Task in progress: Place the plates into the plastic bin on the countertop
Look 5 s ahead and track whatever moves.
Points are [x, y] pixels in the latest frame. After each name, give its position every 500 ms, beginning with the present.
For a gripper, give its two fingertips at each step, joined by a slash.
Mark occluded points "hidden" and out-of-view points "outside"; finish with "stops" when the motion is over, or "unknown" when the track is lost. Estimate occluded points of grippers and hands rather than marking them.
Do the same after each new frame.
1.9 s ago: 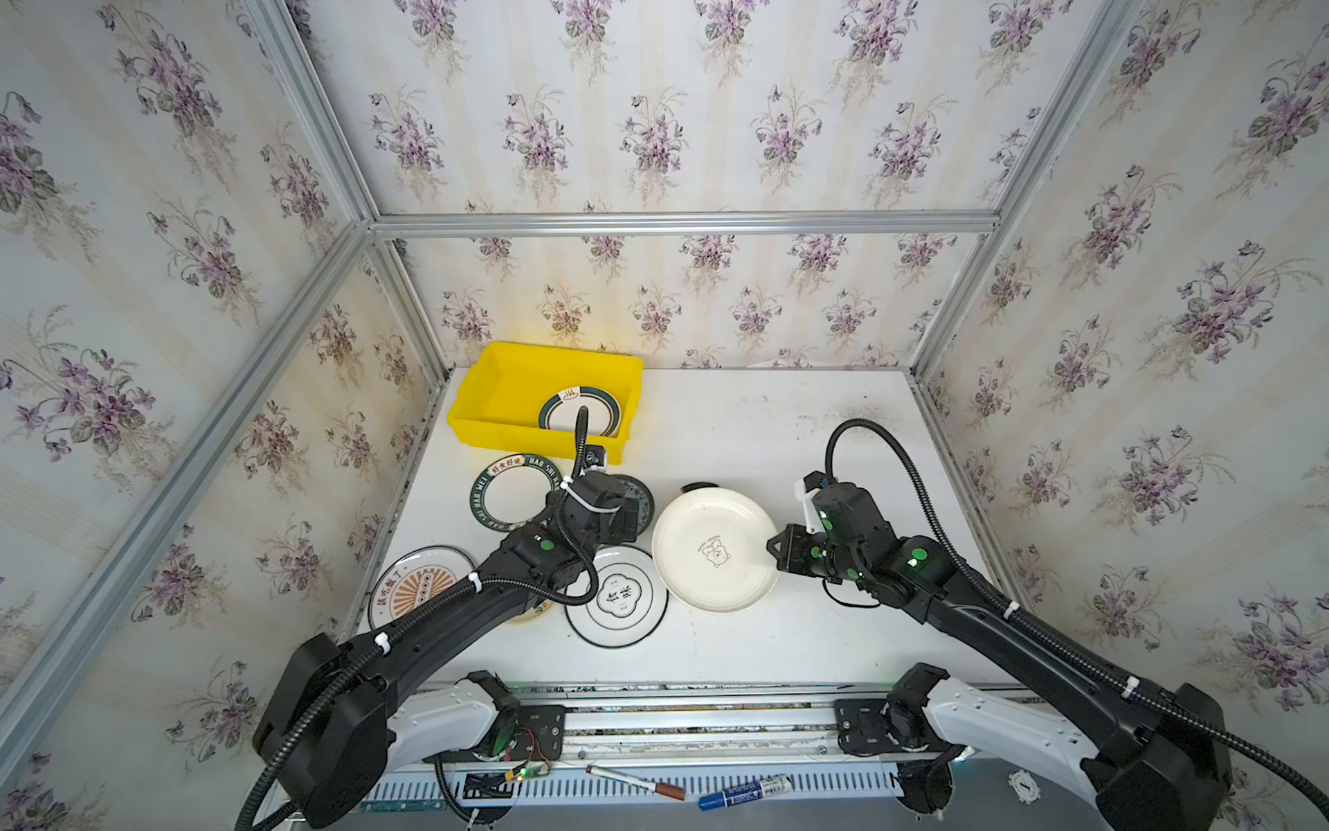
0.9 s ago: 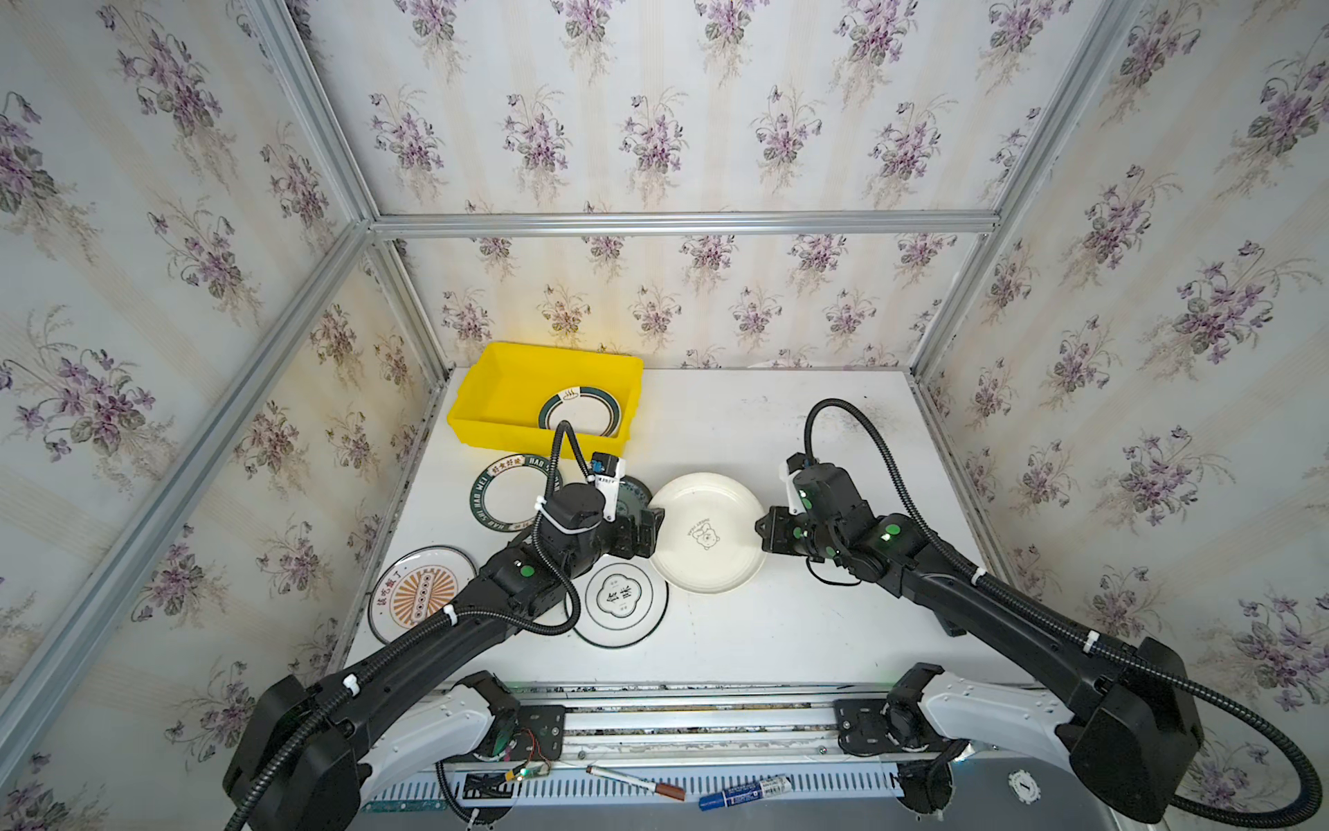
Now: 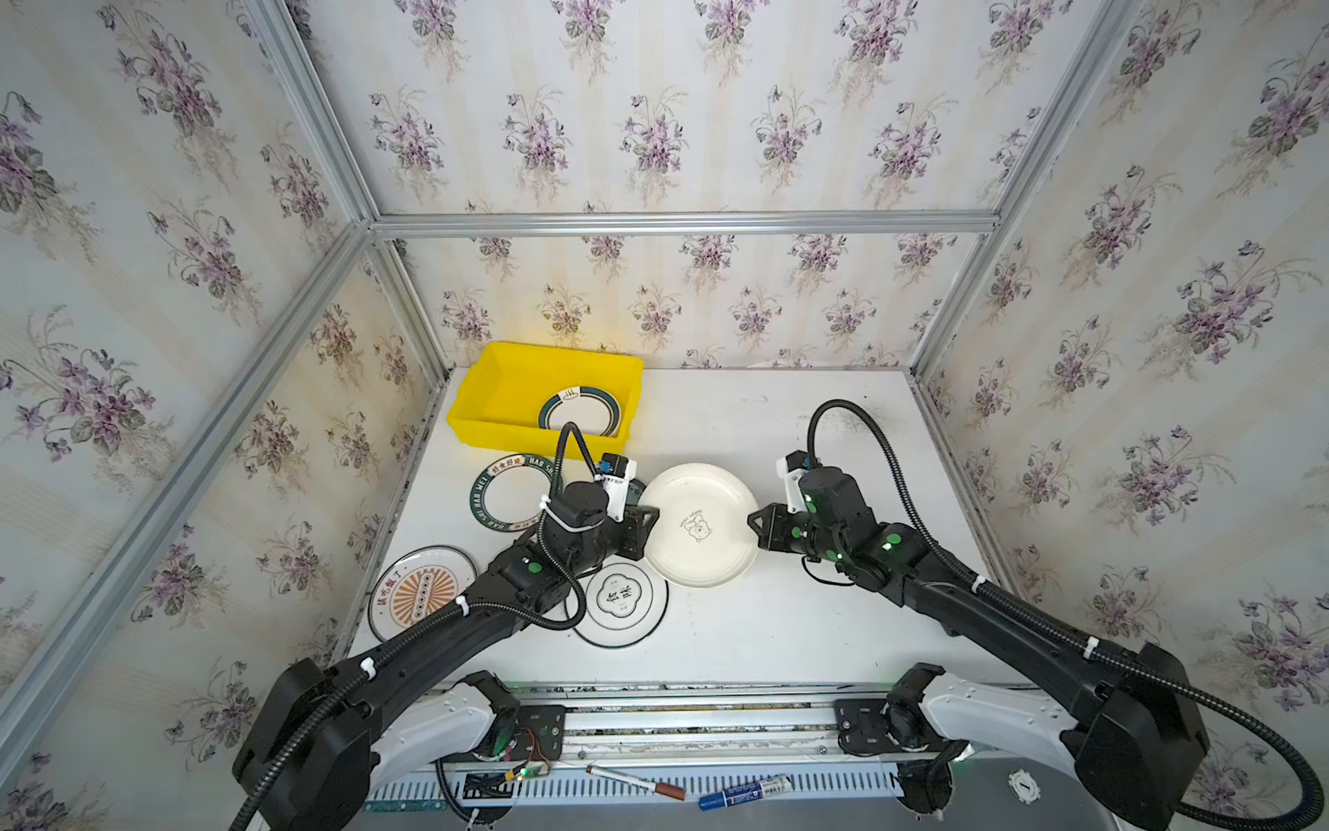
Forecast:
large cream plate: [700, 524] [704, 526] [696, 534] [662, 499] [602, 432] [595, 420] [587, 407] [579, 401] stops
robot's left gripper: [648, 511]/[659, 514] [655, 508]/[659, 509] [650, 512]/[653, 512] [612, 484]/[616, 484] [551, 432]/[556, 431] [532, 385]/[536, 384] [531, 386]/[535, 384] [533, 394]/[547, 389] [523, 394]/[568, 381] [519, 398]/[567, 383] [529, 414]/[583, 401]
robot's right gripper: [748, 519]/[752, 520] [752, 526]/[756, 527] [736, 520]/[768, 523] [742, 517]/[779, 519] [748, 506]/[787, 507] [751, 508]/[792, 508] [751, 506]/[795, 503] [754, 504]/[800, 501] [771, 495]/[816, 499] stops

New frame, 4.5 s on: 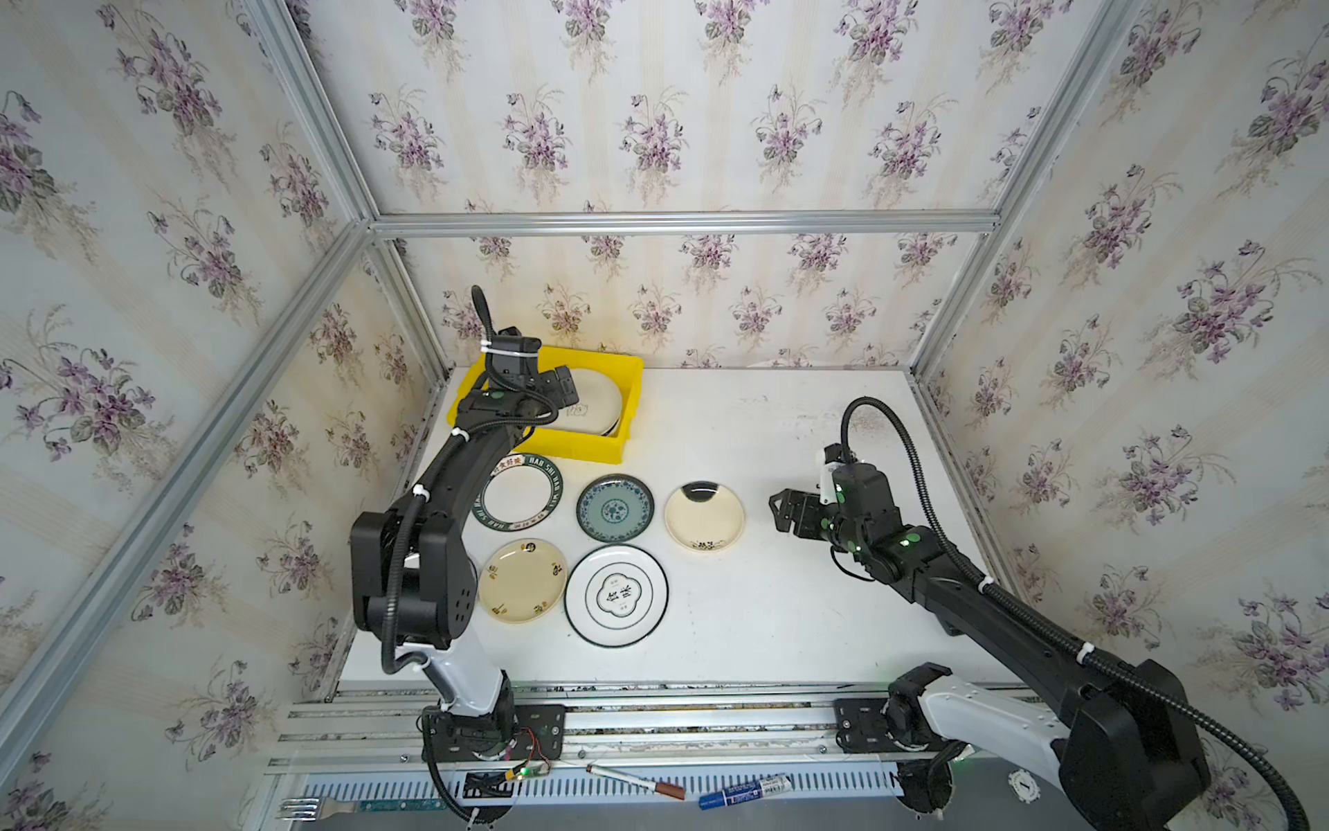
robot's left gripper: [519, 398]/[567, 383] [529, 414]/[583, 401] [553, 478]/[609, 475] [594, 513]/[643, 521] [613, 523]/[659, 539] [610, 519]/[656, 537] [610, 520]/[656, 538] [609, 519]/[656, 536] [601, 517]/[650, 531] [601, 519]/[650, 533] [611, 523]/[658, 539]
robot's right gripper: [771, 500]/[814, 506] [771, 501]/[812, 509] [771, 512]/[809, 522] [755, 524]/[789, 537] [747, 522]/[780, 535] [739, 517]/[759, 526] [730, 514]/[740, 518] [742, 511]/[746, 512] [750, 509]/[753, 510] [750, 508]/[754, 509] [733, 516]/[736, 517]

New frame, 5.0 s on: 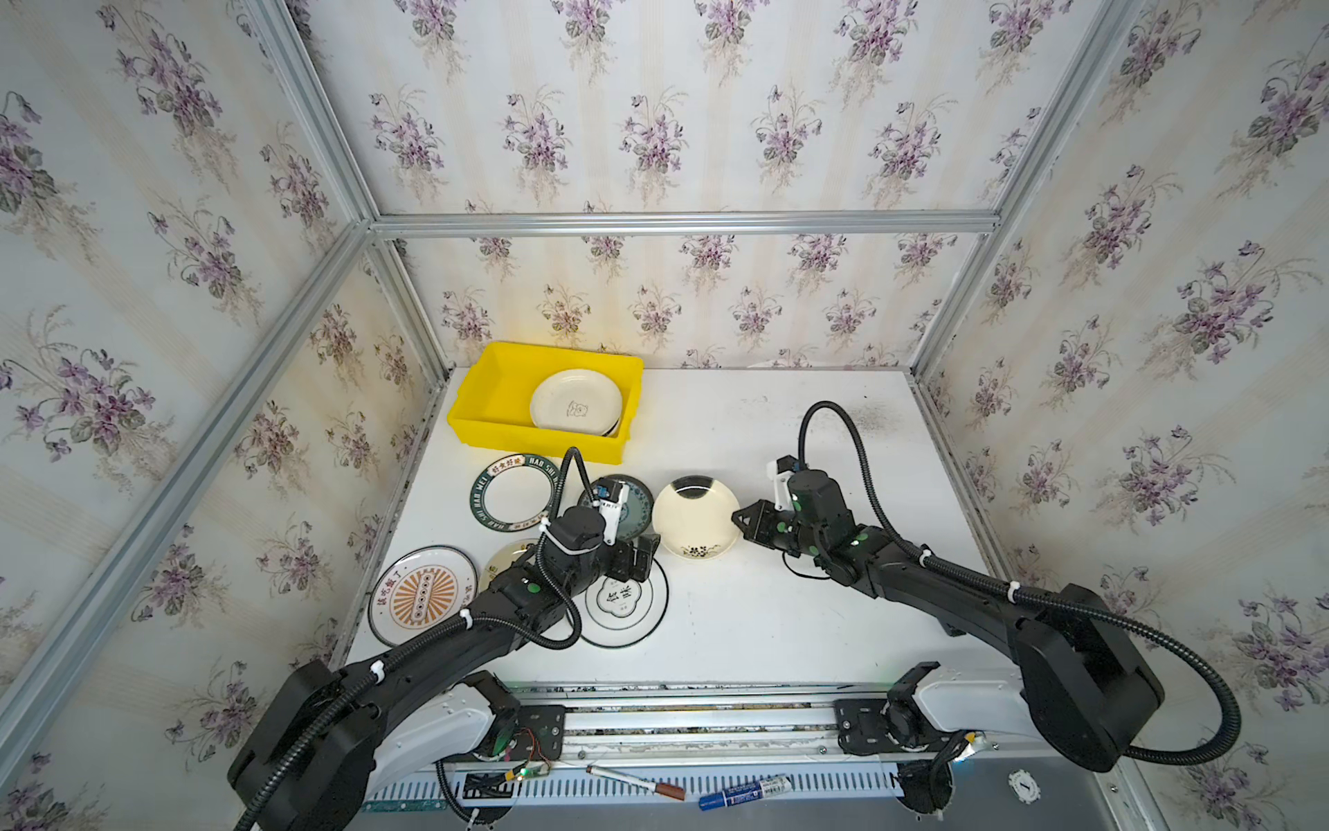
small cream plate with dark patch: [696, 515] [687, 517] [681, 515] [682, 525] [682, 530] [671, 506] [651, 458] [610, 398] [578, 368] [576, 381] [579, 402]
robot's left gripper: [611, 523]/[658, 539] [633, 529]/[660, 540] [642, 526]/[648, 528] [650, 525]/[653, 526] [648, 531]/[650, 532] [637, 511]/[640, 511] [621, 468]/[624, 468] [578, 408]/[581, 407] [546, 366]/[549, 365] [553, 389]/[556, 388] [542, 390]/[564, 383]
robot's right gripper: [733, 516]/[736, 517] [719, 515]/[722, 517] [713, 521]/[717, 522] [700, 517]/[723, 521] [703, 514]/[731, 516] [721, 527]/[751, 523] [740, 548]/[771, 538] [749, 561]/[780, 550] [752, 565]/[784, 554] stops

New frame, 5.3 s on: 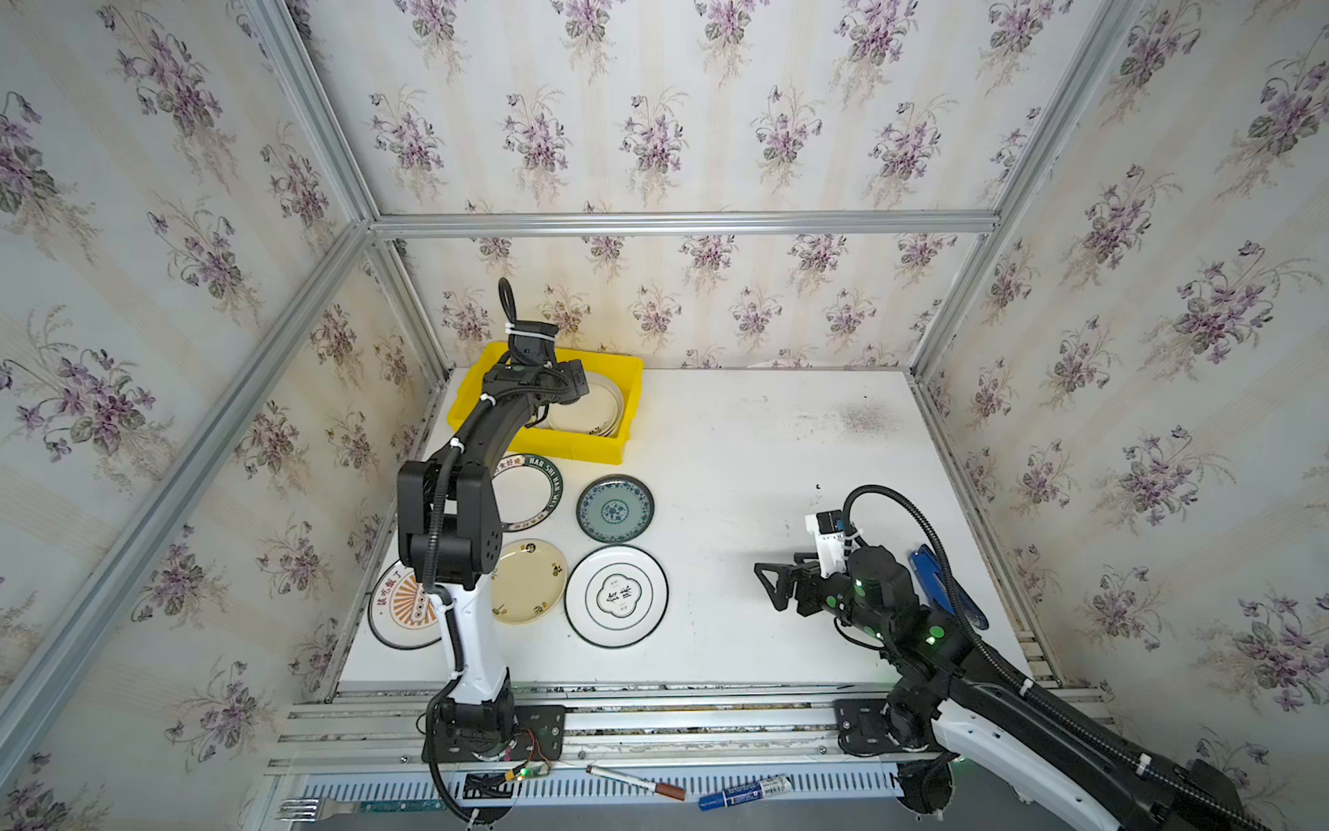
robot's left gripper: [532, 391]/[577, 378] [527, 435]/[578, 420] [532, 500]/[580, 484] [532, 551]/[578, 539] [549, 555]/[593, 548] [554, 561]/[596, 552] stops
robot's right gripper: [755, 568]/[794, 557] [739, 565]/[777, 553] [731, 571]/[767, 560] [714, 573]/[748, 570] [678, 568]/[704, 568] [662, 571]/[680, 573] [659, 576]/[671, 577] [657, 572]/[664, 573] stops

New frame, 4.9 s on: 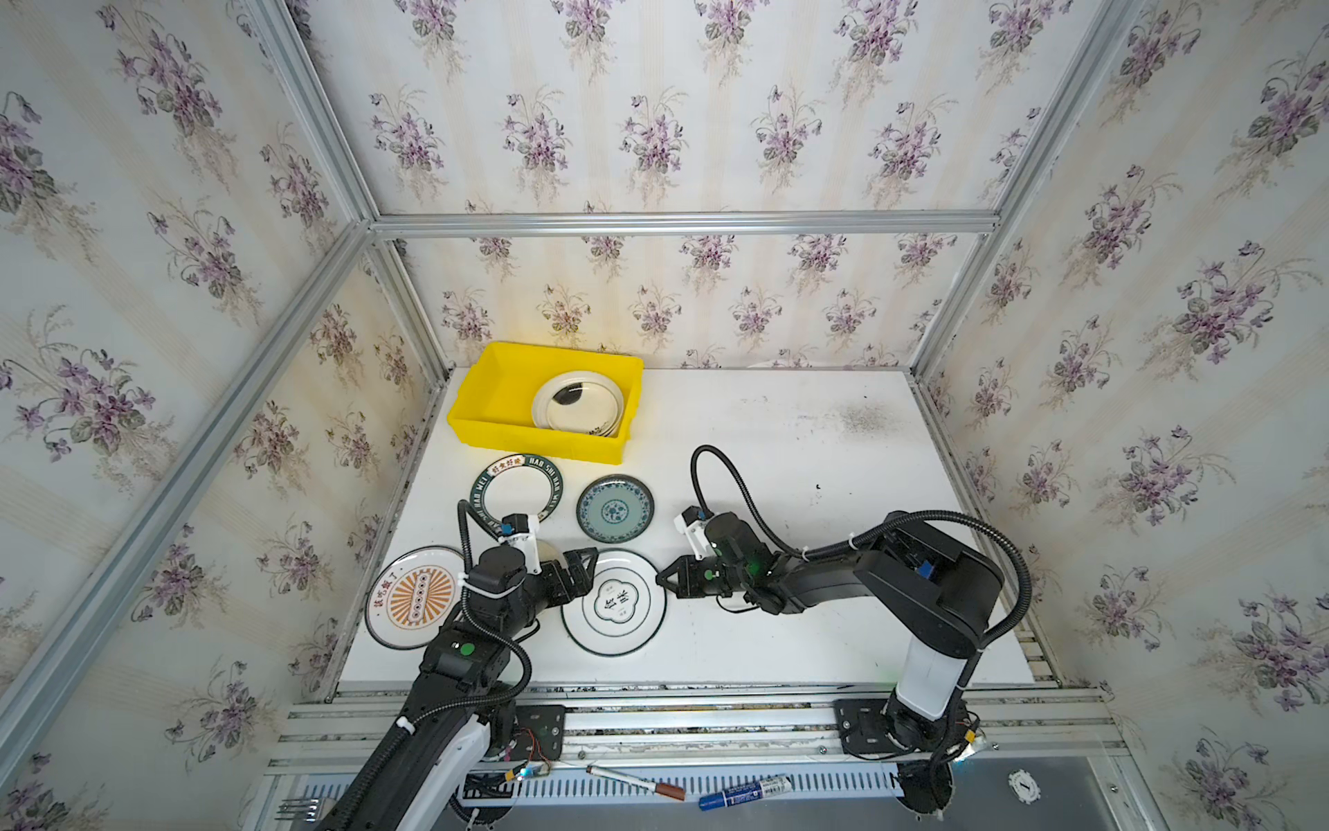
white plate with thin dark rim: [615, 602] [622, 599] [658, 583] [705, 570] [743, 565] [750, 563] [750, 559] [751, 555] [752, 551] stops
robot's left gripper: [555, 565]/[596, 553] [556, 564]/[596, 553] [557, 564]/[597, 554] [571, 568]/[611, 555] [618, 556]/[662, 552] [653, 557]/[698, 559] [678, 556]/[713, 558] [694, 552]/[718, 554] [705, 548]/[723, 548] [719, 539]/[730, 538] [730, 531]/[735, 531]
robot's right gripper: [657, 580]/[659, 580] [661, 578]/[664, 578] [697, 562]/[699, 562] [747, 554]/[751, 555] [789, 561]/[792, 561] stops

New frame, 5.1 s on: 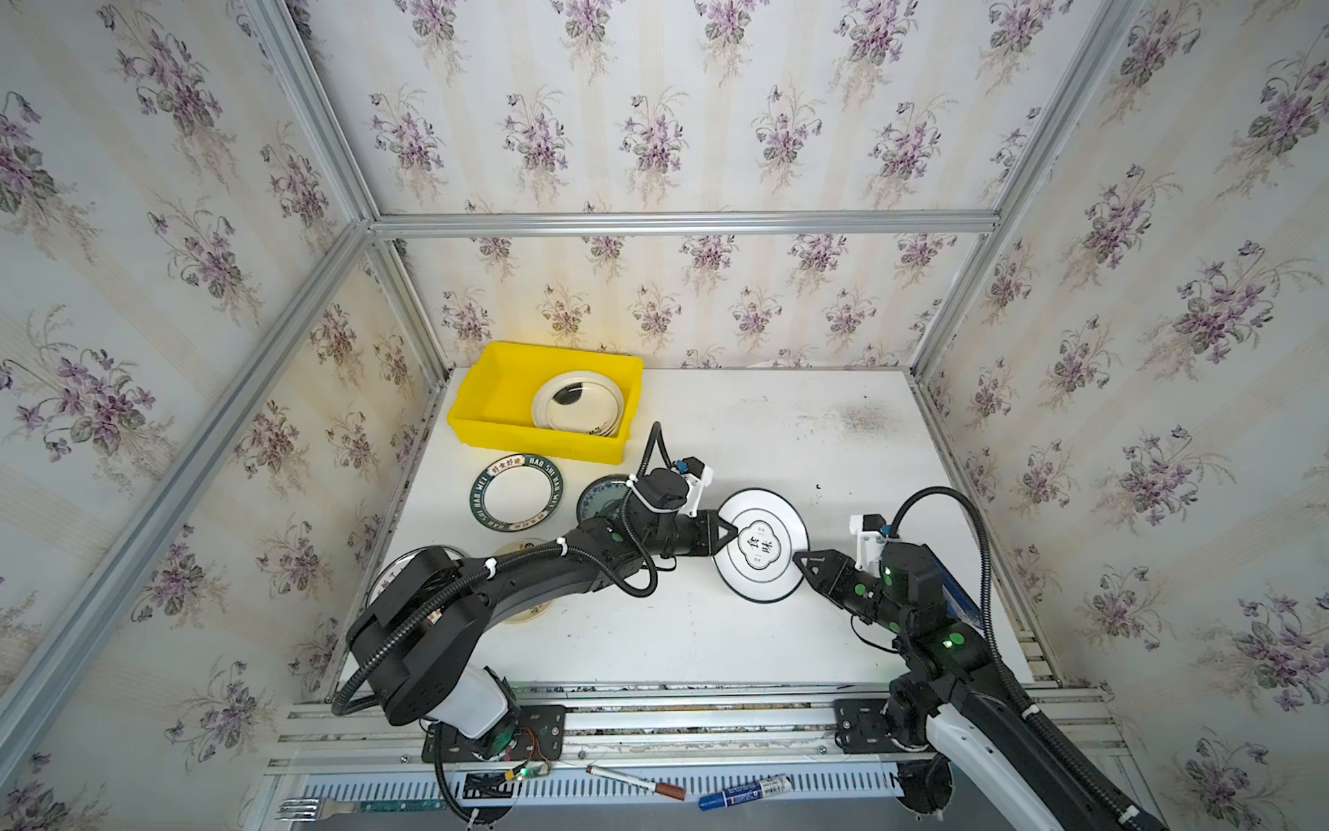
white plate with thin dark rim: [760, 544] [738, 520] [682, 451] [625, 383] [591, 371] [575, 396] [577, 406] stops
robot's left gripper: [732, 532]/[737, 532] [719, 510]/[723, 510] [657, 427]/[661, 426] [596, 363]/[600, 362] [559, 366]/[562, 364] [548, 390]/[567, 382] [546, 376]/[592, 365] [538, 382]/[588, 373] [557, 459]/[608, 452] [566, 510]/[615, 505] [583, 525]/[630, 525]
robot's right gripper: [793, 555]/[804, 564] [787, 549]/[812, 564] [783, 556]/[811, 572] [790, 545]/[826, 556] [796, 542]/[836, 555] [785, 531]/[824, 544] [775, 531]/[810, 544] [779, 533]/[811, 545] [772, 540]/[805, 552] [756, 535]/[795, 540] [721, 526]/[763, 529]

